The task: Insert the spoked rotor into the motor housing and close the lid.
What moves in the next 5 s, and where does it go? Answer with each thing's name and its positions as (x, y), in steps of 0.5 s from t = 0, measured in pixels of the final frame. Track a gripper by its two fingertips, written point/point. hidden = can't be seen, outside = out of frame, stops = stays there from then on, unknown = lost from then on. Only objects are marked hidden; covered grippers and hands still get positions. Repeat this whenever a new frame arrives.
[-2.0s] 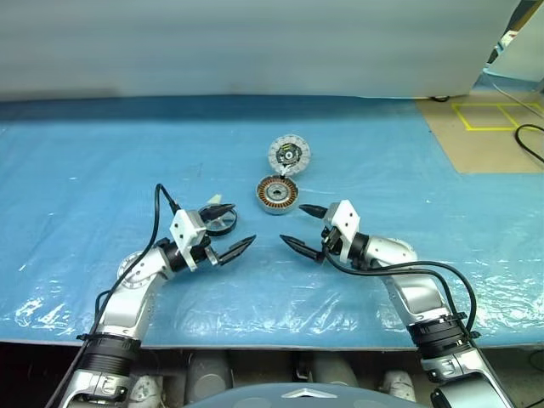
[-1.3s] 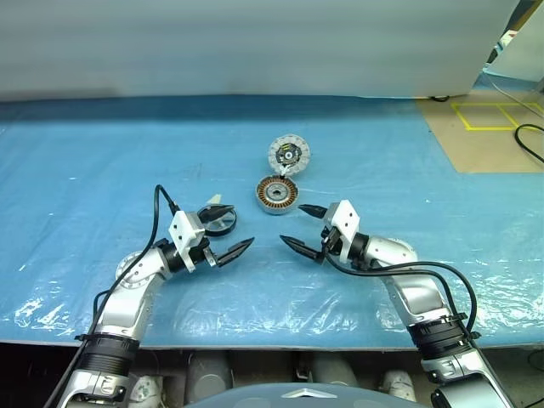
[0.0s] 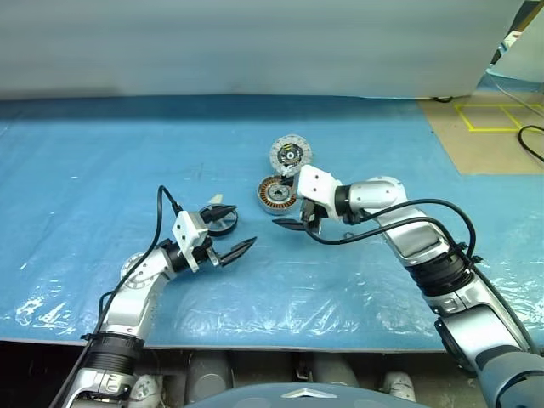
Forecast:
motor housing with copper coils: (277, 195) (277, 195) (278, 197) (278, 201) (276, 219) (273, 241) (273, 239) stops
round lid with circuit board: (291, 155) (289, 155) (290, 156) (287, 159) (286, 175) (279, 192) (283, 191) (288, 191) stops
left gripper: (236, 206)/(257, 237) (237, 206)/(258, 235) (237, 206)/(258, 235) (238, 207)/(259, 237) (237, 208)/(258, 239) (234, 212)/(254, 243) (235, 214)/(255, 244) (239, 213)/(258, 245) (243, 212)/(261, 245) (243, 215)/(260, 248) (241, 223)/(257, 255)
right gripper: (280, 181)/(272, 221) (279, 192)/(272, 236) (280, 187)/(274, 218) (280, 190)/(274, 219) (278, 207)/(271, 236) (275, 229)/(269, 261) (270, 223)/(266, 248) (305, 211)/(300, 229) (349, 218)/(339, 231) (355, 229)/(345, 242) (357, 232)/(348, 244)

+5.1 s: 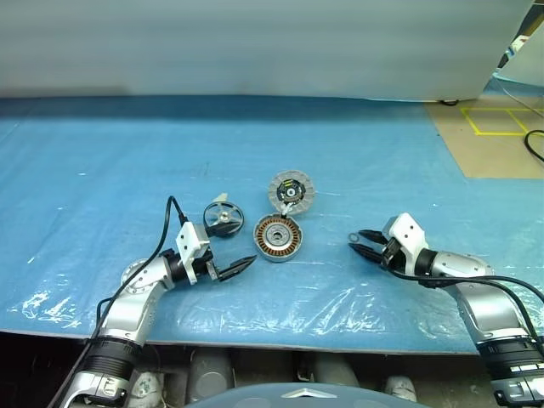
small metal ring: (354, 237) (352, 236) (330, 224) (295, 221) (280, 224) (276, 232) stops
right gripper: (358, 232)/(348, 244) (355, 232)/(348, 241) (333, 220)/(327, 229) (296, 215)/(293, 227) (281, 218)/(278, 230) (278, 226)/(274, 237) stops

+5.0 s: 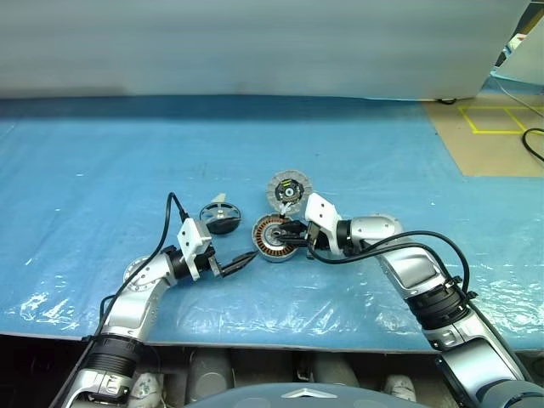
left gripper: (241, 219)/(258, 251) (241, 219)/(258, 251) (241, 219)/(258, 251) (241, 219)/(259, 250) (242, 218)/(260, 250) (244, 217)/(261, 249) (243, 216)/(260, 248) (241, 214)/(258, 246) (234, 206)/(248, 236) (233, 200)/(236, 231) (231, 194)/(223, 225)

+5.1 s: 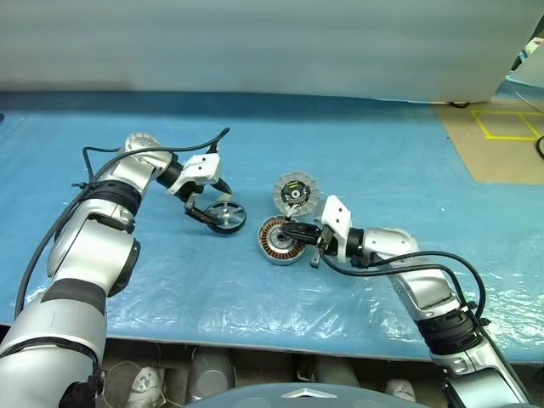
spoked rotor: (225, 217) (225, 216) (225, 216) (226, 215) (226, 216) (232, 215) (256, 206) (267, 215) (273, 222) (272, 226) (279, 231)
left gripper: (231, 193)/(221, 224) (233, 194)/(223, 223) (234, 196)/(225, 222) (231, 201)/(224, 221) (229, 205)/(223, 222) (234, 206)/(230, 219) (256, 197)/(252, 210) (266, 206)/(263, 220) (271, 213)/(268, 226) (269, 216)/(267, 231) (272, 217)/(268, 237)
right gripper: (280, 227)/(280, 230) (282, 227)/(282, 231) (284, 228)/(284, 231) (284, 228)/(284, 232) (284, 228)/(284, 231) (290, 229)/(289, 233) (309, 233)/(309, 235) (309, 231)/(309, 234) (309, 230)/(308, 232) (309, 234)/(308, 236) (311, 240)/(311, 242)

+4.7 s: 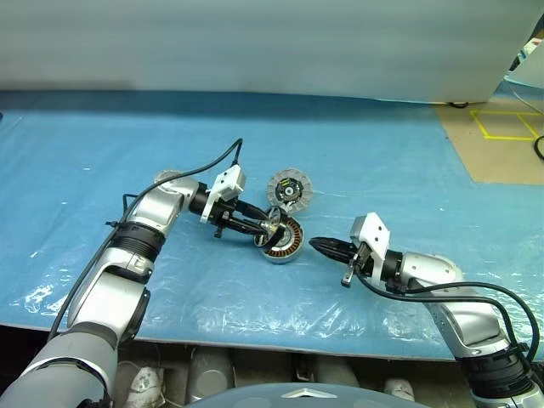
round lid with circuit board: (289, 190) (296, 193) (296, 193) (296, 193) (296, 193) (299, 194) (303, 195) (307, 196) (309, 196) (322, 204) (325, 205)
spoked rotor: (271, 228) (285, 233) (282, 236) (282, 236) (282, 236) (283, 236) (285, 236) (286, 235) stops
left gripper: (269, 218)/(267, 232) (274, 217)/(269, 241) (275, 207)/(275, 227) (281, 212)/(280, 225) (287, 217)/(286, 222) (280, 195)/(279, 198) (285, 186)/(284, 189) (292, 173)/(292, 176) (294, 178)/(293, 182) (305, 184)/(304, 187) (288, 179)/(287, 182)
right gripper: (309, 241)/(309, 243) (312, 239)/(312, 241) (312, 235)/(312, 238) (313, 232)/(313, 234) (314, 228)/(314, 230) (315, 231)/(315, 234) (318, 238)/(317, 241) (320, 243)/(319, 246) (316, 238)/(316, 241) (314, 241)/(314, 244) (329, 234)/(328, 236)

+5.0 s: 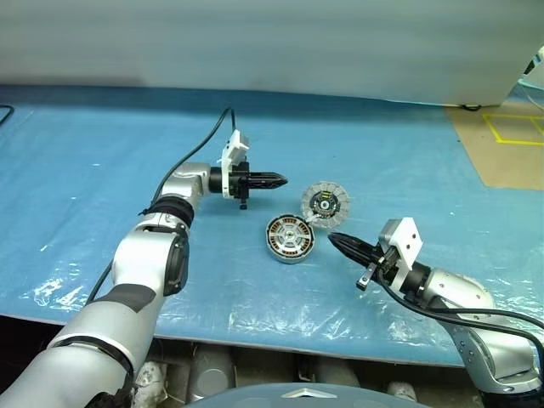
round lid with circuit board: (325, 205) (324, 204) (323, 203) (322, 203) (322, 203) (319, 203) (315, 202) (303, 205) (285, 229) stops
left gripper: (288, 179)/(287, 182) (281, 192)/(281, 195) (275, 206)/(274, 208) (271, 211)/(270, 213) (271, 210)/(270, 213) (263, 217)/(263, 219) (254, 225)/(253, 228) (248, 230)/(247, 233) (241, 231)/(241, 234) stops
right gripper: (329, 234)/(328, 236) (335, 226)/(334, 229) (342, 219)/(341, 221) (343, 222)/(342, 224) (341, 235)/(340, 237) (333, 222)/(331, 225) (323, 204)/(322, 207) (309, 197)/(309, 201) (283, 211)/(283, 214) (278, 212)/(275, 219) (277, 211)/(268, 228)

